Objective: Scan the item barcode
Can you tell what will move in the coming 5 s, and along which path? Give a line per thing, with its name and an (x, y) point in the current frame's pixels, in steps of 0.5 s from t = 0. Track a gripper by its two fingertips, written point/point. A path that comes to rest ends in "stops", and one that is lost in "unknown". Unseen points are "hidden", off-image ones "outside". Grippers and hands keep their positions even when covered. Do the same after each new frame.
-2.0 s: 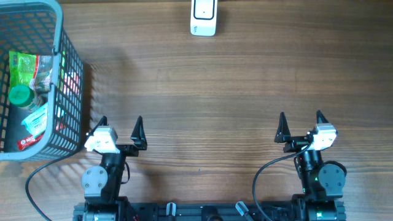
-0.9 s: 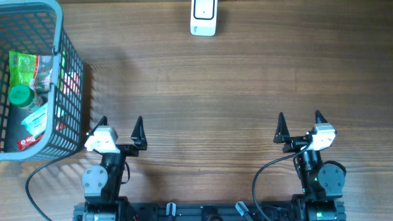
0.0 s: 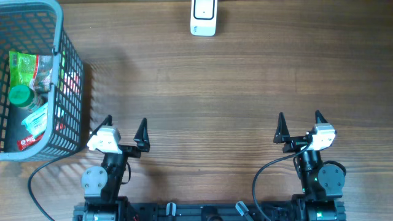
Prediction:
robot's left gripper: (112, 115)/(143, 118) (116, 93)/(149, 99) (98, 68)/(133, 63) outside/(1, 44) (13, 104)/(9, 69) (34, 116)/(18, 93) (33, 112)/(16, 90) (27, 105)/(12, 80) (27, 105)/(13, 80) (33, 107)/(25, 92) (33, 108)/(27, 95)

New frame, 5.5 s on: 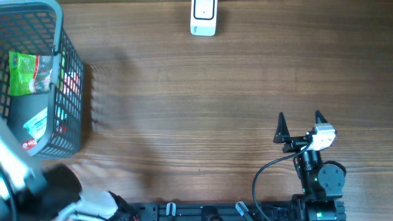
robot's left gripper: outside (52, 46)/(43, 19) (174, 70)/(184, 53) (212, 92)/(222, 80) (220, 105)/(224, 90) (220, 113)/(228, 88) (217, 80)/(242, 58) (145, 51)/(180, 44) outside/(3, 40) (21, 92)/(21, 59) (42, 98)/(39, 70)

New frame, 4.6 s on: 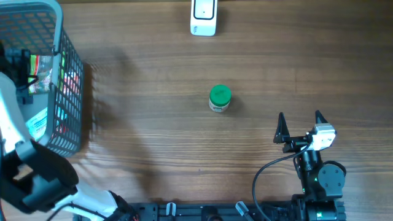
green snack bag: (33, 74) (32, 73) (31, 72) (25, 69) (22, 60) (113, 62) (193, 101) (193, 107) stops
robot's left gripper: (26, 94)/(25, 61) (42, 96)/(38, 68) (41, 82)/(41, 81) (25, 80)/(25, 80) outside (113, 60)/(113, 60) (185, 99)/(186, 99) (150, 84)/(174, 71) (117, 56)/(145, 37) outside (28, 127)/(15, 97)

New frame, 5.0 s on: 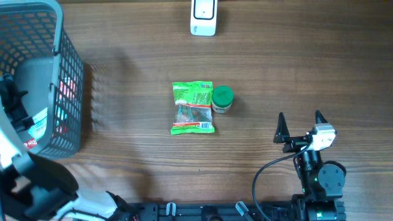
teal wipes packet: (44, 122) (44, 122) (44, 122) (37, 115) (64, 68) (182, 62) (260, 86) (273, 108) (276, 114) stops
robot's left gripper: (26, 126)/(13, 96) (42, 128)/(32, 103) (56, 128)/(48, 106) (46, 121)/(45, 117) (6, 61)/(3, 55) (219, 43)/(224, 39) (265, 89)/(273, 86) (249, 95)/(273, 92) (124, 23)/(161, 3) (12, 112)/(3, 74) (57, 107)/(55, 85)

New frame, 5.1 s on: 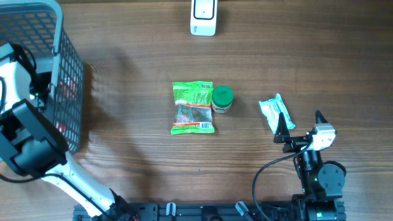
small red and white pack: (68, 88) (70, 88) (70, 88) (68, 90) (56, 85) (51, 57) (134, 100) (152, 113) stops
robot's left gripper: (61, 108)/(61, 88) (64, 110)/(64, 86) (58, 107)/(58, 79) (72, 103)/(75, 85) (47, 97)/(47, 96) (67, 46)/(68, 45) (143, 98)/(145, 97) (131, 97)/(160, 85) (11, 80)/(21, 36) (14, 126)/(7, 98) (42, 148)/(34, 124)

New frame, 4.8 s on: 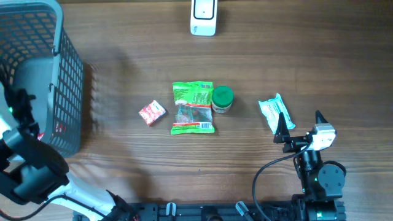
jar with green lid: (222, 99) (222, 99) (222, 99) (222, 99) (222, 99) hidden hidden hidden (218, 92) stops
red Nescafe stick sachet: (42, 137) (42, 136) (40, 127) (24, 69) (177, 83) (208, 96) (229, 108) (238, 118) stops
robot's left gripper: (33, 136)/(26, 111) (49, 149)/(41, 130) (44, 131)/(44, 131) outside (179, 72)/(179, 72) (233, 102)/(233, 102) (245, 103)/(245, 103) (234, 106)/(261, 112) (194, 28)/(232, 30) outside outside/(39, 24)
robot's right gripper: (281, 113)/(315, 111) (281, 113)/(315, 111) (281, 113)/(315, 111) (281, 113)/(315, 111) (281, 113)/(315, 111) (281, 113)/(315, 111) (281, 113)/(315, 111) (281, 113)/(315, 111) (281, 113)/(315, 111) (278, 114)/(307, 112) (275, 114)/(289, 117)

